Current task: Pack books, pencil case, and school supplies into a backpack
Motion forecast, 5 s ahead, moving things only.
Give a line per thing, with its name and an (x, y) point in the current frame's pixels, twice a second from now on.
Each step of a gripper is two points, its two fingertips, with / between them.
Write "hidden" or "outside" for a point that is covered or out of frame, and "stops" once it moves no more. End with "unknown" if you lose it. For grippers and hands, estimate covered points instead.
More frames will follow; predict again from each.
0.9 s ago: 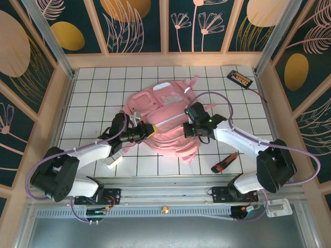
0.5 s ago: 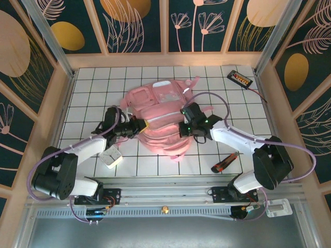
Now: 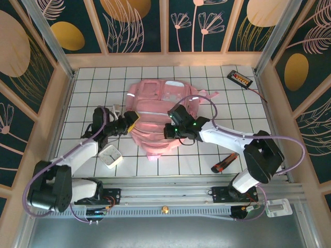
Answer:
robot's left gripper: (135, 123)/(140, 115) (150, 128)/(153, 120) (153, 125)/(154, 121) (151, 122)/(151, 122) (149, 122)/(149, 122) (150, 119)/(150, 119) (150, 118)/(150, 118) (149, 118)/(149, 118) stops
robot's right gripper: (166, 133)/(167, 133) (164, 134)/(164, 134) (165, 136)/(165, 136) (180, 125)/(180, 125) (171, 127)/(179, 125) (164, 129)/(173, 126) (166, 129)/(169, 128) (169, 128)/(169, 128) (188, 127)/(188, 127) (178, 123)/(187, 120) (175, 129)/(182, 125)

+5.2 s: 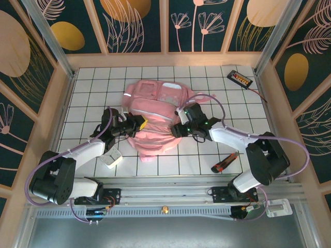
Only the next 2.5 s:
robot's left gripper: (147, 119)/(147, 119) (146, 119)/(146, 119) (146, 119)/(146, 119) (144, 122)/(147, 115) (109, 113)/(122, 105) (79, 118)/(97, 109)
robot's right gripper: (174, 131)/(181, 127) (174, 130)/(175, 130) (183, 124)/(183, 124) (180, 121)/(192, 117) (215, 102)/(235, 102) (225, 115)/(242, 117)

